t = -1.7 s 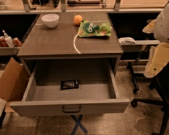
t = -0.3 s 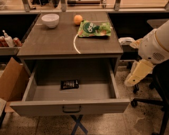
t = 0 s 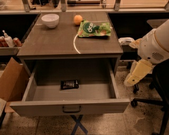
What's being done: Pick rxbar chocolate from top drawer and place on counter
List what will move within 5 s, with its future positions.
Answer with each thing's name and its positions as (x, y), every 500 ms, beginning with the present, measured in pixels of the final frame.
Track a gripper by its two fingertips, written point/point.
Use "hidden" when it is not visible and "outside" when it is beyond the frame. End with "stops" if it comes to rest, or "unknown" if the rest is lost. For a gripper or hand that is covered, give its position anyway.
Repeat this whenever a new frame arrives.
robot gripper with yellow fingers: (126, 84)/(129, 45) (116, 90)/(118, 56) (108, 93)/(110, 61) (101, 94)/(103, 64) (94, 95)/(97, 66) (91, 91)/(94, 64) (88, 90)/(90, 64) (82, 92)/(84, 67) (79, 93)/(80, 67) (75, 95)/(74, 69) (72, 97)/(68, 72)

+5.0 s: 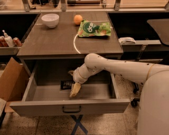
black rxbar chocolate bar: (70, 85) (70, 85) (70, 85) (70, 86) (70, 87) (72, 85) (73, 83) (75, 78) (75, 69) (74, 64) (73, 60)
robot gripper with yellow fingers: (72, 97)/(68, 72) (70, 95)/(67, 75) (68, 93)/(67, 78) (67, 91)/(66, 81) (67, 90)/(66, 82) (69, 89)/(68, 80) (70, 87)/(69, 78) (71, 83)/(70, 73) (71, 75)/(69, 64) (69, 70)/(67, 58) (67, 64)/(65, 53)

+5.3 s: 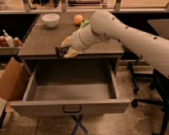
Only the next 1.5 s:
black rxbar chocolate bar: (68, 51) (63, 44) (60, 40) (58, 39)
robot gripper with yellow fingers: (64, 56)/(62, 46) (60, 49)/(57, 38) (57, 45)/(54, 35) (55, 44)/(53, 34)

